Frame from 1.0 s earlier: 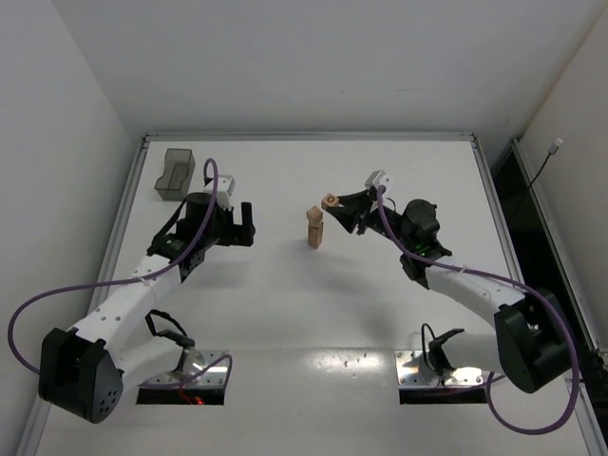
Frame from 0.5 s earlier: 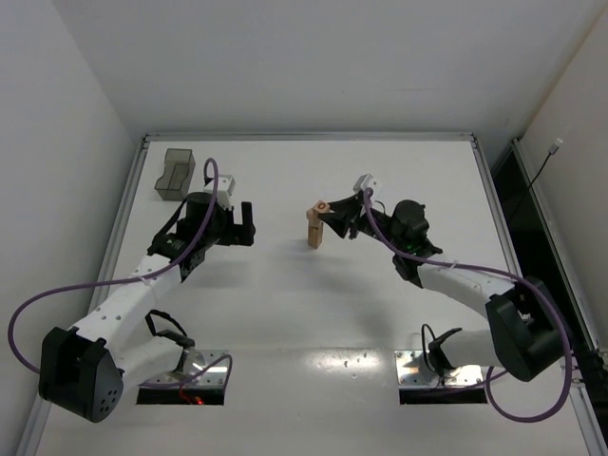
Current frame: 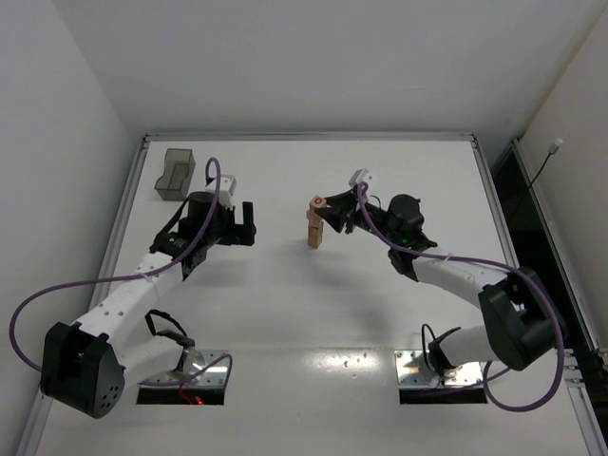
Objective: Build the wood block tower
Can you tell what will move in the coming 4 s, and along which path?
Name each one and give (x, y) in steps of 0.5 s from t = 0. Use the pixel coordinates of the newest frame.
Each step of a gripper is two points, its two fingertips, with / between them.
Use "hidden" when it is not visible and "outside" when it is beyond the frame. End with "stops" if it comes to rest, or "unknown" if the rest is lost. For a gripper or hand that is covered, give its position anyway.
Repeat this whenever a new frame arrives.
robot's right gripper: (316, 210)/(320, 204) (312, 206)/(316, 200) (312, 207)/(316, 201) (312, 208)/(316, 203) (313, 209)/(317, 203) (313, 211)/(316, 206) (311, 215)/(319, 203) (308, 220)/(323, 198) (351, 218)/(372, 198)

